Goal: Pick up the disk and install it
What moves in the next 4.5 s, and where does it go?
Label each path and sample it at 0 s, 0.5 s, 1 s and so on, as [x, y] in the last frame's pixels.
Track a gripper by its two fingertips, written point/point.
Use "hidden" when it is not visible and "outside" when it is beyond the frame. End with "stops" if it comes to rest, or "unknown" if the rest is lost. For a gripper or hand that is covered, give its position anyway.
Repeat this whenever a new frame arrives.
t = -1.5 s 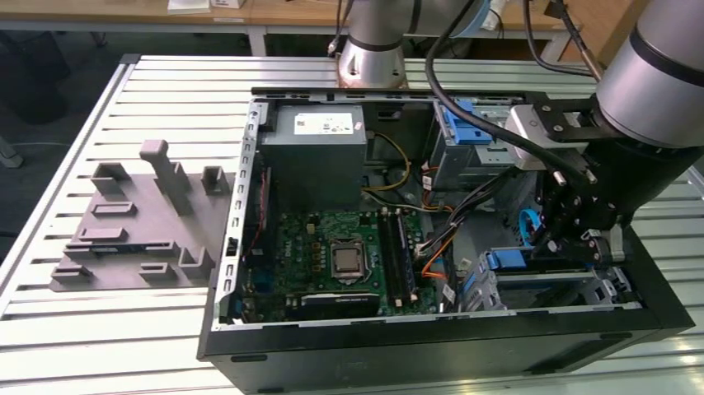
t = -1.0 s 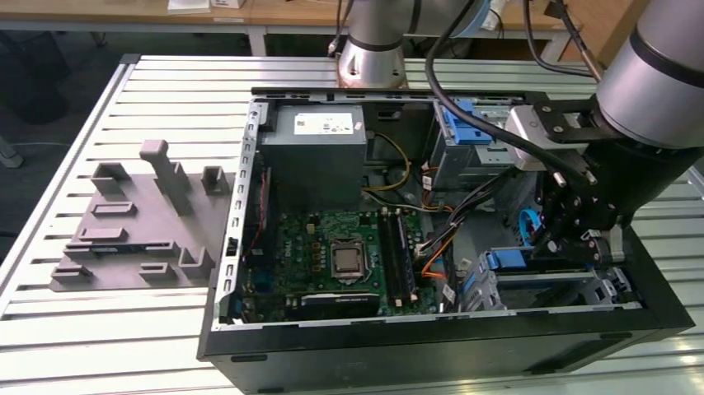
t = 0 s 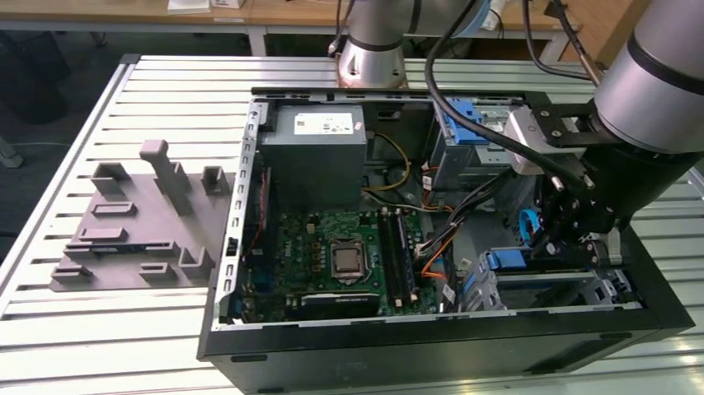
gripper: [540, 247]/[542, 252] [540, 247]/[542, 252] [539, 247]/[542, 252] [536, 240]/[545, 260] [534, 232]/[549, 267] [536, 225]/[553, 266] [539, 220]/[557, 261] [543, 219]/[558, 254] [546, 229]/[553, 244] [549, 235]/[550, 238]

